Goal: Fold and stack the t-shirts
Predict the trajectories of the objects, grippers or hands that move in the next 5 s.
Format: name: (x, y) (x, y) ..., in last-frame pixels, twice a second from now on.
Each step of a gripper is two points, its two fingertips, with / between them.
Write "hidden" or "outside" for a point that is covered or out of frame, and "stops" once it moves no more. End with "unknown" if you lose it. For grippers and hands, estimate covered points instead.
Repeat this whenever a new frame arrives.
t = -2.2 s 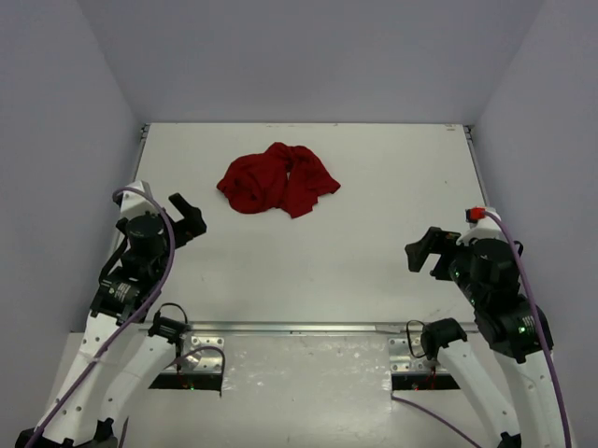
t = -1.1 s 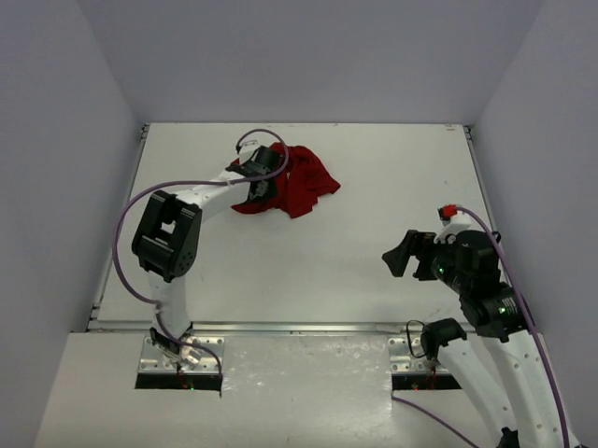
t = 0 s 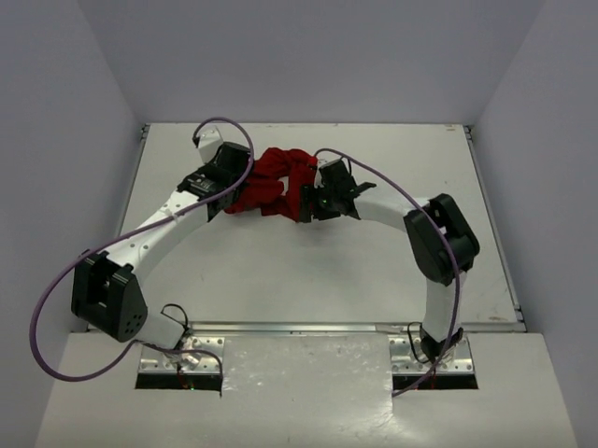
red t-shirt: (276, 183) (273, 192) (280, 215) (285, 238) (279, 242) (279, 242) (279, 242) (279, 242) (281, 241) (287, 239) (292, 238)
left gripper: (246, 182)/(249, 184) (238, 187)/(241, 189) (226, 190)/(229, 194) (224, 199)/(229, 210) (248, 232)/(261, 247) (279, 302)/(298, 296) (274, 296)/(293, 290) (276, 299)/(290, 294) (275, 287)/(280, 285) (272, 260)/(276, 261) (269, 233)/(272, 236)
right gripper: (304, 220)/(320, 218) (309, 209)/(313, 211) (345, 219)/(349, 223) (359, 261)/(369, 265) (358, 270)/(375, 272) (359, 270)/(375, 272) (360, 271)/(377, 273) (357, 277)/(371, 278) (354, 279)/(362, 280) (361, 260)/(366, 263) (368, 242)/(370, 246)

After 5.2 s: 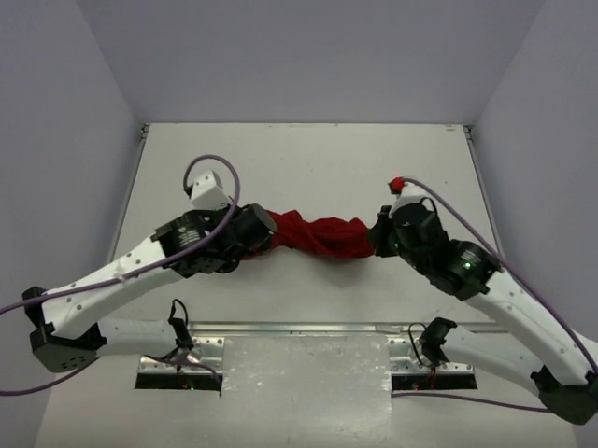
red t-shirt: (294, 237) (304, 246) (286, 259) (275, 267) (273, 267) (273, 266) (273, 266) (272, 264) (285, 234) (305, 203) (299, 212)
left gripper: (268, 224)/(271, 228) (174, 139)/(177, 143) (205, 167)/(207, 171) (249, 201)/(251, 205) (238, 200)/(240, 203) (228, 200)/(230, 204) (228, 201)/(230, 204) (221, 194)/(223, 197) (172, 151)/(175, 155) (92, 109)/(95, 113) (34, 96)/(38, 100)
right gripper: (370, 235)/(372, 240) (438, 178)/(440, 184) (409, 183)/(419, 185) (339, 238)/(357, 246) (284, 293)/(304, 311) (259, 295)/(281, 313) (268, 300)/(280, 310) (285, 273)/(290, 278) (402, 194)/(404, 199) (526, 142)/(526, 147) (559, 151)/(556, 157)

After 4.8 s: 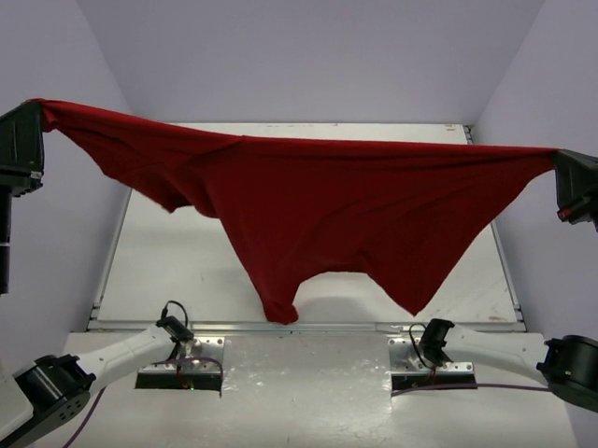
red t-shirt: (315, 197) (301, 218) (304, 228) (313, 179) (314, 121) (300, 156) (275, 254) (293, 196) (301, 82) (298, 143) (303, 212)
left gripper: (36, 101)/(40, 105) (107, 111)/(111, 115) (230, 136)/(232, 139) (186, 81)/(188, 86) (156, 35)/(159, 40) (120, 29)/(123, 34) outside (173, 55)/(176, 62) (150, 23)/(153, 29) (169, 127)/(171, 131) (197, 243)/(198, 247)
right gripper: (557, 150)/(555, 156) (497, 139)/(496, 144) (393, 119)/(394, 124) (456, 111)/(456, 117) (486, 57)/(486, 63) (539, 92)/(538, 98) (529, 130)/(527, 136) (425, 78)/(426, 84) (462, 71)/(463, 76) (432, 160)/(434, 164) (407, 254)/(409, 258)

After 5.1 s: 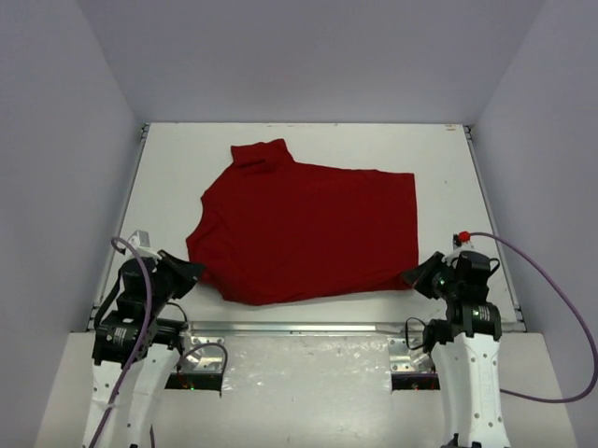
red t-shirt: (304, 227) (304, 225) (304, 224) (305, 222) (305, 219) stops
left gripper: (203, 267)/(204, 271) (204, 254)/(204, 258) (204, 241)/(205, 245) (208, 221)/(208, 225) (214, 198)/(214, 201) (218, 187)/(218, 191) (222, 181)/(222, 186) (227, 173)/(214, 188) (227, 186)/(194, 216) (216, 234)/(186, 260) (215, 243)/(196, 259)
right gripper: (402, 273)/(404, 277) (405, 276)/(407, 279) (408, 278)/(409, 282) (410, 276)/(412, 280) (412, 269)/(414, 273) (412, 259)/(415, 262) (411, 237)/(418, 243) (399, 226)/(414, 234) (384, 244)/(404, 250) (387, 261)/(408, 265) (391, 271)/(412, 274)

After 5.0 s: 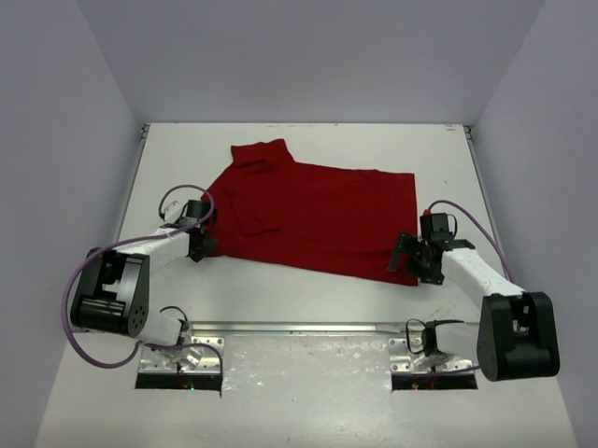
left gripper: (216, 243)/(196, 259) (210, 245)/(194, 258) (209, 234)/(189, 254) (184, 210)/(186, 239) (152, 190)/(188, 222) (158, 189)/(191, 222) (157, 189)/(192, 222) (159, 189)/(193, 222) (161, 189)/(194, 222) (163, 188)/(195, 222) (193, 173)/(215, 206)
right gripper: (391, 271)/(412, 274) (394, 270)/(413, 273) (385, 255)/(402, 259) (314, 233)/(331, 244) (223, 216)/(242, 239) (224, 221)/(241, 240) (234, 230)/(244, 238) (251, 217)/(257, 221) (268, 203)/(272, 205) (275, 204)/(282, 204) (313, 198)/(330, 195)

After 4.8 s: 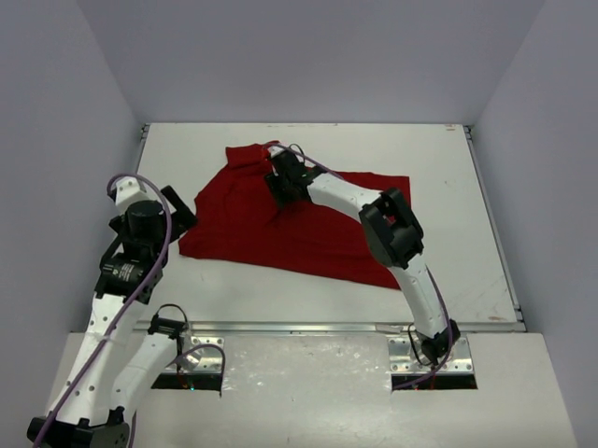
red t-shirt: (300, 217) (300, 217) (300, 217) (300, 217) (300, 217) (300, 217) (300, 217) (300, 217) (300, 216) (298, 221) (296, 229)
left gripper: (165, 188)/(196, 222) (211, 160)/(220, 187) (238, 138)/(220, 152) (238, 143)/(222, 152) (235, 145)/(229, 149) (236, 140)/(233, 144) (238, 135)/(235, 138) (238, 125)/(235, 128) (238, 118)/(235, 122) (231, 126)/(229, 130) (217, 152)/(215, 157)
right gripper: (278, 204)/(289, 202) (332, 208)/(352, 207) (353, 237)/(379, 241) (358, 238)/(385, 244) (360, 239)/(386, 244) (379, 189)/(396, 193) (392, 175)/(406, 179) (400, 176)/(407, 179) (404, 175)/(407, 179) (407, 196)/(409, 200) (410, 218)/(412, 222)

